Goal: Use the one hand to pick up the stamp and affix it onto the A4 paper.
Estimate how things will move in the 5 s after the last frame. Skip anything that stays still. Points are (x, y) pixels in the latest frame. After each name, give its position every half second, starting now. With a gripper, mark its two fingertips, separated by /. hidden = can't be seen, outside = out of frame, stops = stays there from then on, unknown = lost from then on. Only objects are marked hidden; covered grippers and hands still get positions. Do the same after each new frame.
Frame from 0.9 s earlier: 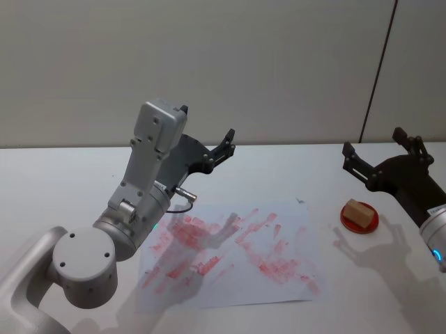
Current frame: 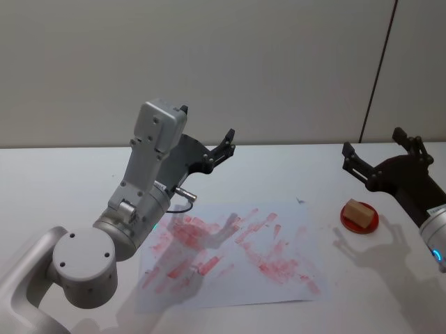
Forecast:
wooden stamp: (358, 213) (358, 213) (358, 213) (358, 213) (358, 213) (358, 213) (358, 213) (358, 213) (357, 211) (354, 207) (345, 194)
robot's right gripper: (346, 149)/(393, 135) (346, 149)/(393, 135) (347, 150)/(394, 136) (368, 165)/(417, 152) (380, 192)/(427, 181) (362, 202)/(405, 191) (351, 211)/(391, 200) (339, 215)/(377, 203) (341, 213)/(364, 206) (348, 211)/(357, 209) (338, 194)/(347, 190)

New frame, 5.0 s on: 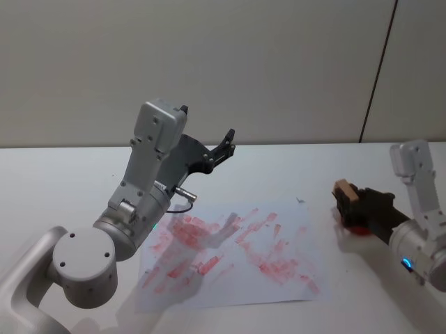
wooden stamp: (345, 194) (308, 197) (284, 204) (280, 216) (275, 229) (279, 216) (312, 186) (356, 193) (366, 204) (363, 209) (362, 212)
robot's right gripper: (338, 194)/(347, 190) (300, 185)/(308, 181) (272, 217)/(279, 212) (271, 241)/(278, 236) (270, 246)/(277, 240) (265, 217)/(272, 212) (305, 180)/(314, 175) (356, 196)/(365, 192) (359, 205)/(368, 201) (353, 210)/(365, 205) (343, 215)/(372, 202)

